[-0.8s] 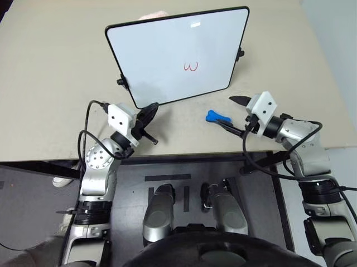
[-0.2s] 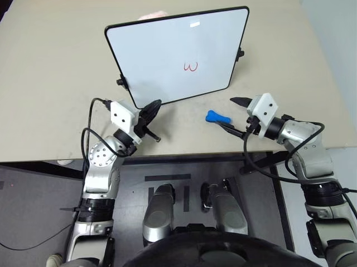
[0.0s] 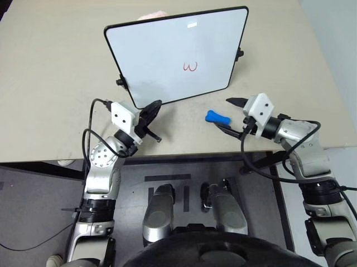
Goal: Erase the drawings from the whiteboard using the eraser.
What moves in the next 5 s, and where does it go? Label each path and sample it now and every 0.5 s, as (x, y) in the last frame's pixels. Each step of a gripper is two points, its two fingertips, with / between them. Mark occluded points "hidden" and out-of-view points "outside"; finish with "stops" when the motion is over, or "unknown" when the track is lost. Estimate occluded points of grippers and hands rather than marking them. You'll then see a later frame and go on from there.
blue bone-shaped eraser: (218, 118) (218, 118) (218, 118) (218, 117) (209, 78) (198, 70) (192, 81) (188, 79) (185, 59) (183, 75) (181, 66)
black-framed whiteboard: (178, 56) (178, 56) (178, 56) (178, 56) (178, 55) (175, 55) (172, 54) (171, 53) stops
right gripper: (225, 100)/(214, 123) (225, 105)/(213, 126) (222, 110)/(213, 125) (218, 114)/(215, 120) (210, 75)/(207, 80) (199, 66)/(196, 72) (193, 76)/(191, 82) (190, 75)/(188, 81) (187, 54)/(185, 60) (185, 69)/(183, 76) (182, 61)/(180, 67)

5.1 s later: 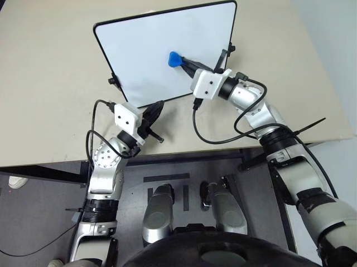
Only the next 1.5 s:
blue bone-shaped eraser: (180, 62) (178, 64) (193, 81) (212, 103)
right gripper: (182, 57)/(180, 64) (180, 59)/(178, 65) (194, 78)/(192, 83) (212, 100)/(211, 105)

